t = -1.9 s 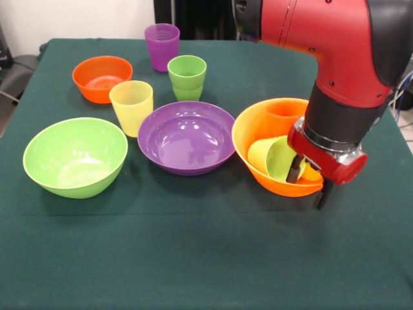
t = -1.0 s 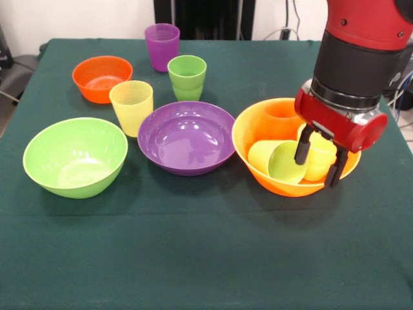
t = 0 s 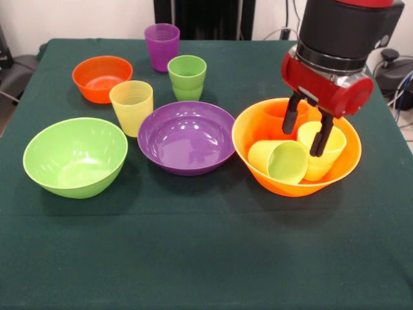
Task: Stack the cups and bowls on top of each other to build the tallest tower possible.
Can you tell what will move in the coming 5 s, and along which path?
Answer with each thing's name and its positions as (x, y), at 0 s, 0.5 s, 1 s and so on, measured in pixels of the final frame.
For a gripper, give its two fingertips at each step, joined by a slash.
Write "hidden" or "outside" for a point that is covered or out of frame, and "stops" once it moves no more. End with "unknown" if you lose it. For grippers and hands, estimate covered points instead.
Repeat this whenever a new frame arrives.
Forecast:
gripper: (313, 153)/(292, 136) (301, 142)/(280, 125) (281, 144)/(262, 127) (271, 147)/(253, 130) (275, 147)/(257, 130) (285, 149)/(266, 133) (285, 150)/(266, 134) (283, 154)/(264, 137) (279, 159)/(261, 143) stops

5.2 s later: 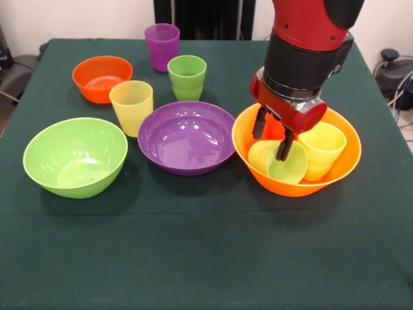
smooth yellow-green cup: (277, 161) (276, 158) (274, 153) stops
gripper: (278, 157)/(261, 141) (274, 142)/(257, 125) (268, 130)/(251, 112) (267, 130)/(250, 112) (267, 130)/(250, 113) (267, 130)/(250, 113) (261, 127)/(244, 110) (253, 125)/(237, 107) (253, 124)/(237, 106) (254, 123)/(237, 104) (258, 119)/(242, 101)

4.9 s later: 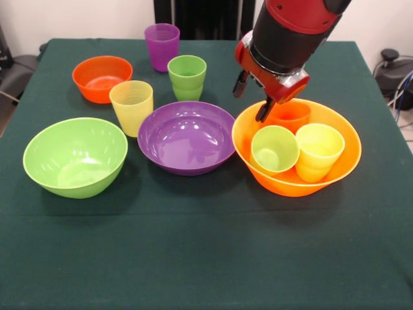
smooth yellow-green cup: (274, 152) (274, 152) (274, 152) (274, 152) (274, 152) (274, 152) (268, 148) (263, 145) (264, 145) (267, 147) (267, 147)
gripper: (257, 118)/(241, 100) (266, 131)/(248, 114) (273, 145)/(254, 129) (269, 149)/(251, 133) (268, 149)/(250, 133) (268, 144)/(251, 127) (266, 139)/(251, 123) (267, 137)/(251, 120) (267, 137)/(251, 120) (268, 136)/(252, 119) (271, 132)/(254, 115)

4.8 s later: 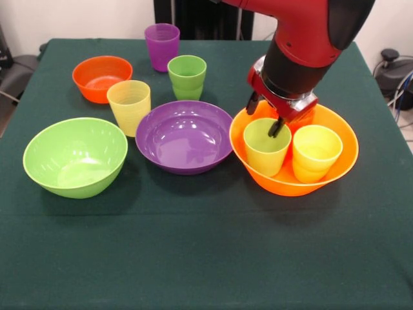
gripper: (270, 134)/(253, 117) (273, 130)/(256, 113) (269, 118)/(251, 100) (228, 97)/(211, 77) (150, 84)/(135, 63) (122, 112)/(108, 90) (149, 153)/(134, 133) (169, 169)/(153, 149) (174, 172)/(157, 153) (177, 180)/(160, 161) (187, 182)/(170, 163)

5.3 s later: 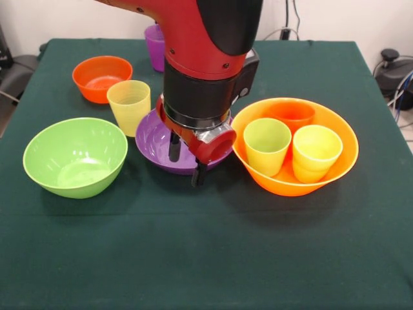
gripper: (194, 183)/(177, 164) (195, 180)/(179, 162) (196, 175)/(180, 157) (201, 170)/(186, 152) (202, 172)/(187, 155) (196, 175)/(182, 158) (199, 175)/(185, 158) (193, 177)/(180, 161) (179, 182)/(168, 165) stops

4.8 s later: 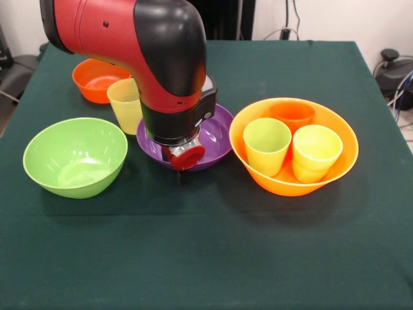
purple bowl: (186, 134) (187, 133) (187, 132) (186, 132) (174, 130) (171, 131) (170, 131) (166, 126) (156, 122) (156, 113) (158, 107)
translucent pale yellow cup: (130, 106) (130, 105) (130, 105) (128, 105) (113, 105) (109, 103) (112, 102) (106, 103) (96, 104) (61, 112) (35, 119)
green bowl: (75, 158) (75, 158) (75, 158) (75, 158) (75, 158) (74, 158) (73, 158) (70, 160) (62, 165) stops
gripper: (180, 182)/(168, 165) (181, 181)/(169, 164) (181, 180)/(170, 164) (180, 178)/(171, 165) (176, 170)/(172, 166) (173, 169)/(171, 165) (173, 167)/(171, 164) (173, 152)/(173, 151) (174, 140)/(174, 140) (176, 132)/(176, 132) (187, 124)/(187, 124)

